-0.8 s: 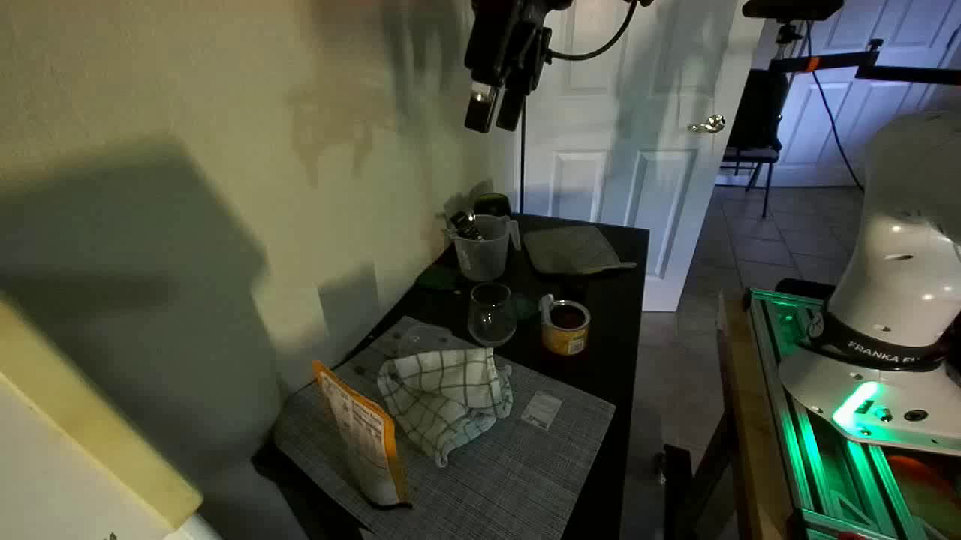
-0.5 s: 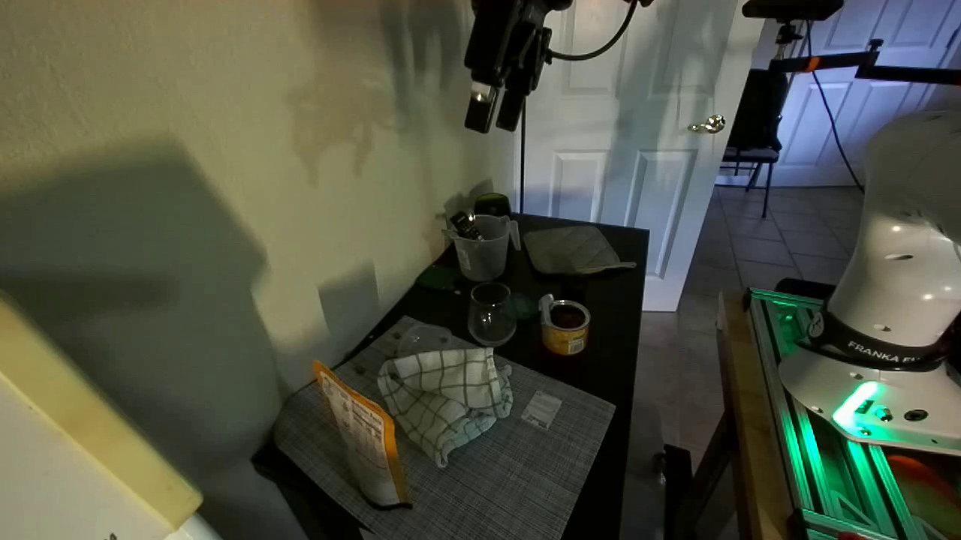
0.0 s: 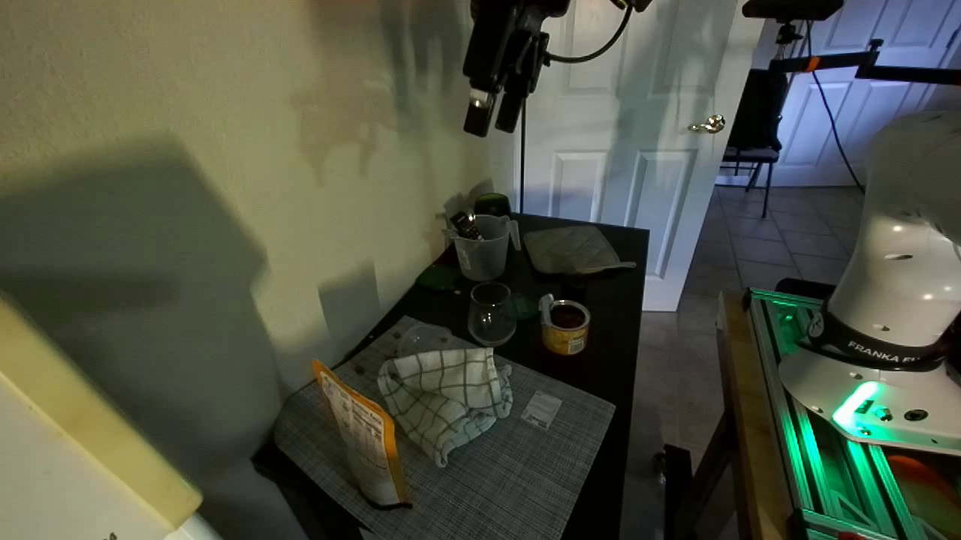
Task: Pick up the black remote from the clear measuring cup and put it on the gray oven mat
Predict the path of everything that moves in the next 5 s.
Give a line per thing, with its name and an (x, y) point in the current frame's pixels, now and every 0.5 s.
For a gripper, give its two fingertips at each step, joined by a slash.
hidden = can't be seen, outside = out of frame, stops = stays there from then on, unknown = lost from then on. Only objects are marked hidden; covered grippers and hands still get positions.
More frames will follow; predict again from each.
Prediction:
gripper: (503, 130)/(476, 135) (497, 169)/(473, 185) (502, 188)/(480, 207) (498, 180)/(474, 197) (519, 205)/(499, 224) (515, 208)/(495, 227) (498, 211)/(477, 228) (479, 220)/(458, 236) (469, 225)/(456, 236) (460, 231)/(454, 236) (470, 215)/(465, 220)

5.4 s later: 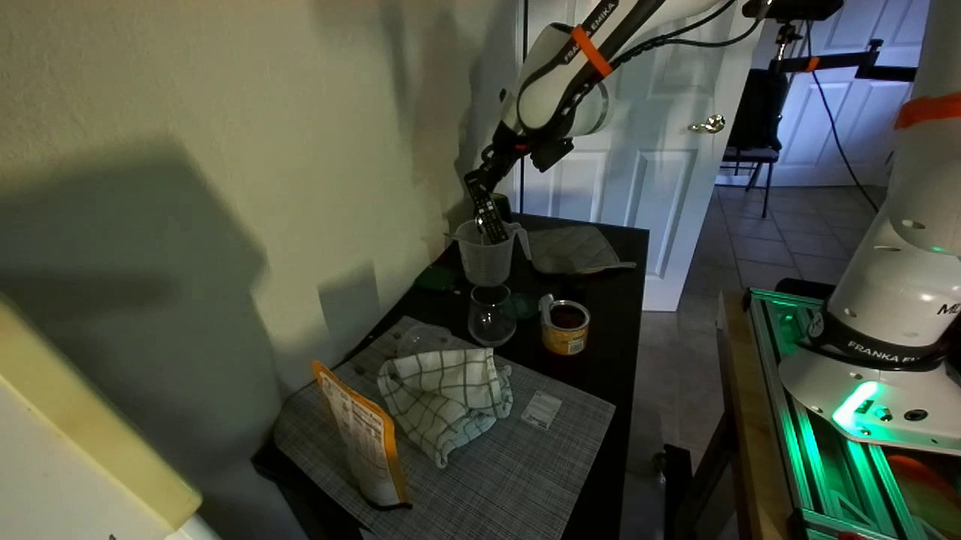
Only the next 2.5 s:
black remote: (488, 219) (489, 177) (536, 185) (576, 205) (576, 241) (578, 239)
gripper: (487, 191)/(482, 195) (490, 160)/(483, 162) (555, 161)/(550, 160) (578, 194)/(572, 192) (577, 229)/(571, 228) (579, 221)/(568, 219)

